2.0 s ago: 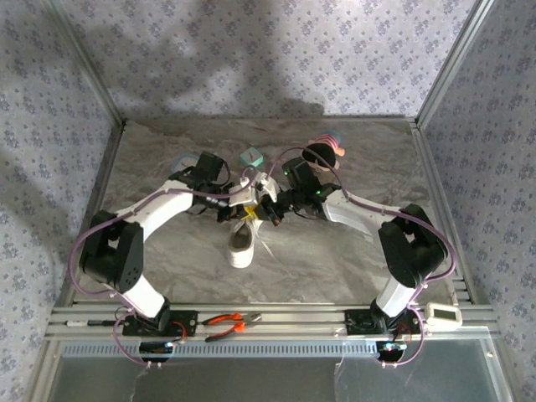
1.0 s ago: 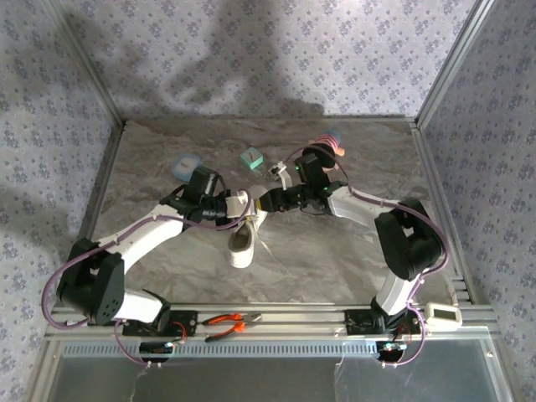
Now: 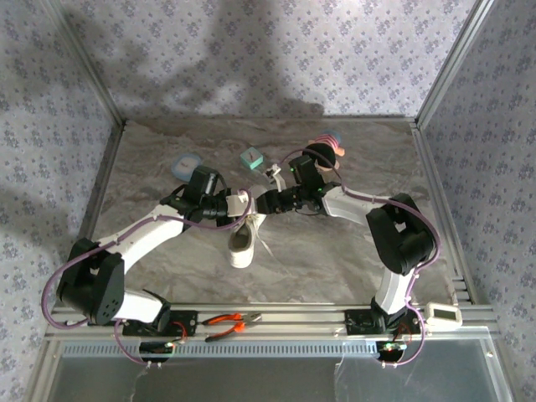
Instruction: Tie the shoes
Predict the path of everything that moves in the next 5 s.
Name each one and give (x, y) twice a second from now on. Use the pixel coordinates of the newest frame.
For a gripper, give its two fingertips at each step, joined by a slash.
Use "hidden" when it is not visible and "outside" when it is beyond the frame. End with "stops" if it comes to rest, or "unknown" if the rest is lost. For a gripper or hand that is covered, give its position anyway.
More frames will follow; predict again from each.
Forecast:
robot's left gripper: (250, 211)/(250, 211) (249, 212)/(249, 212) (249, 212)/(249, 212) (249, 212)/(249, 212) (248, 212)/(248, 212) (249, 212)/(249, 212) (248, 213)/(248, 213) (247, 209)/(248, 217) (221, 195)/(227, 213) (221, 215)/(224, 229) (247, 224)/(249, 238)

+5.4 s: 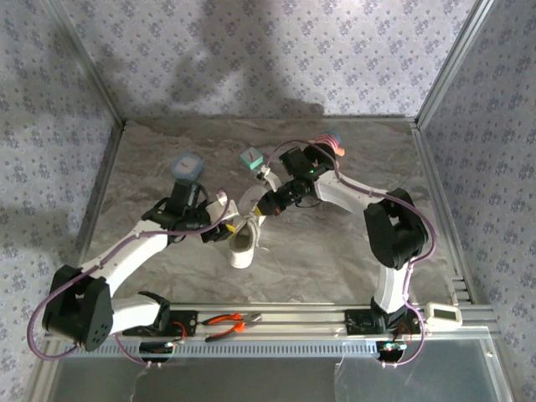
white shoelace: (251, 222) (258, 224) (262, 226) (258, 223) (254, 220) (252, 219) (254, 219) stops
robot's left gripper: (228, 216)/(233, 229) (224, 232)/(227, 243) (240, 235)/(243, 245) (212, 221)/(217, 235) (221, 212)/(223, 227) (231, 208)/(232, 223) (234, 221)/(234, 223) (219, 214)/(219, 214) (210, 223)/(210, 223) (206, 229)/(206, 229) (210, 247)/(210, 247)
robot's right gripper: (256, 212)/(256, 212) (254, 209)/(254, 209) (256, 210)/(256, 210) (255, 209)/(255, 209) (255, 209)/(255, 209) (255, 207)/(255, 207) (256, 206)/(256, 206) (260, 204)/(260, 204) (264, 202)/(264, 202) (272, 196)/(272, 196) (276, 195)/(276, 195)

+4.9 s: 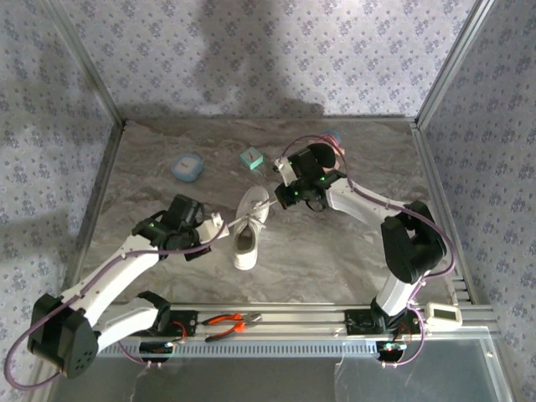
robot's left gripper: (207, 241)/(207, 241) (238, 248)/(238, 248) (279, 253)/(279, 253) (292, 248)/(293, 249) (267, 206)/(285, 233) (194, 184)/(225, 188) (207, 242)/(222, 240) (227, 254)/(239, 252) (192, 212)/(209, 205) (221, 215)/(231, 209) (232, 213)/(239, 208)
robot's right gripper: (278, 194)/(278, 194) (259, 188)/(259, 188) (242, 180)/(242, 180) (233, 183)/(233, 183) (235, 169)/(244, 162) (275, 209)/(287, 203) (269, 240)/(282, 232) (271, 228)/(279, 223) (276, 221)/(276, 221) (278, 220)/(280, 219) (271, 229)/(281, 223)

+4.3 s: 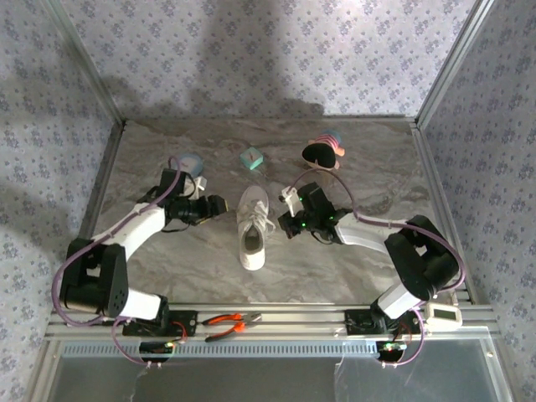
robot's left gripper: (212, 215)/(226, 209) (229, 217)/(236, 211) (238, 215)/(244, 210) (240, 213)/(240, 213) (238, 215)/(238, 215) (231, 205)/(231, 205) (225, 201)/(225, 201) (218, 206)/(218, 206) (213, 216)/(213, 216) (209, 228)/(209, 228) (204, 233)/(204, 233)
robot's right gripper: (279, 220)/(279, 220) (273, 227)/(282, 222) (272, 231)/(282, 225) (276, 233)/(287, 227) (267, 231)/(276, 224) (280, 215)/(280, 215) (288, 215)/(289, 215) (291, 216)/(291, 216) (295, 224)/(295, 224) (292, 226)/(292, 226) (299, 226)/(299, 226)

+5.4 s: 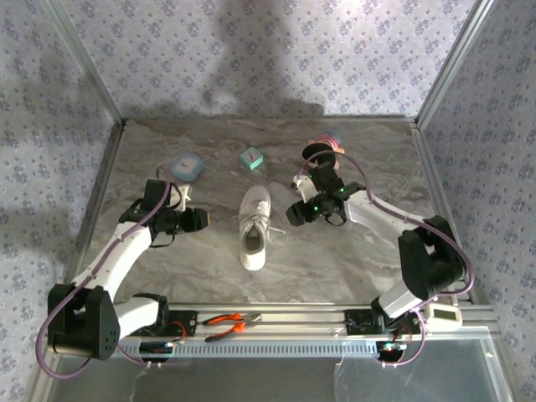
robot's left gripper: (195, 223)/(206, 220) (212, 218)/(220, 217) (223, 209)/(229, 208) (226, 224)/(233, 224) (244, 212)/(249, 214) (245, 217)/(251, 219) (240, 216)/(244, 217) (243, 224)/(249, 225) (241, 225)/(241, 225) (236, 222)/(236, 222) (235, 218)/(235, 218)
robot's right gripper: (290, 217)/(301, 211) (264, 215)/(274, 209) (264, 215)/(272, 211) (264, 211)/(273, 207) (261, 208)/(269, 203) (258, 211)/(266, 208) (259, 215)/(263, 213) (259, 215)/(262, 213) (264, 213)/(269, 210) (272, 222)/(279, 219) (257, 206)/(265, 201)

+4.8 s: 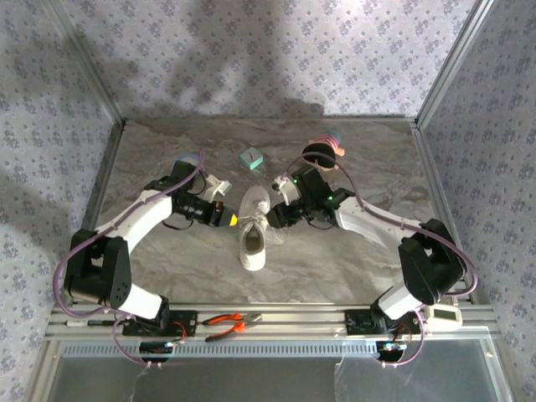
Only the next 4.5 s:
robot's left gripper: (235, 222)/(235, 222) (234, 215)/(234, 215) (232, 213)/(232, 213) (219, 209)/(219, 209) (206, 218)/(206, 218) (201, 218)/(208, 218) (219, 213)/(227, 216) (230, 210)/(238, 214) (229, 213)/(236, 218) (226, 212)/(232, 217)
robot's right gripper: (267, 219)/(275, 215) (246, 204)/(252, 199) (246, 215)/(252, 209) (248, 215)/(252, 211) (249, 215)/(253, 211) (257, 207)/(264, 202) (275, 212)/(283, 207) (268, 225)/(276, 218) (271, 227)/(281, 219) (272, 236)/(281, 227)

